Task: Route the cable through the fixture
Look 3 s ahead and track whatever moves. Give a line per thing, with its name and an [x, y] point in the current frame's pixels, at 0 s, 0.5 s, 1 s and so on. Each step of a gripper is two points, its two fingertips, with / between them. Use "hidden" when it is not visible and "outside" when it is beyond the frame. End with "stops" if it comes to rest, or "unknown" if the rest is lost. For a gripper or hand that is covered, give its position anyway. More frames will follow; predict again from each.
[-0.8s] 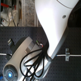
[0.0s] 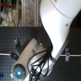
robot's right gripper: [30, 57]/[30, 56] [31, 57]/[31, 56] [27, 56]/[28, 55] [25, 57]/[26, 56] [24, 56]/[24, 55] [21, 55]/[22, 54] [21, 55]/[22, 54]

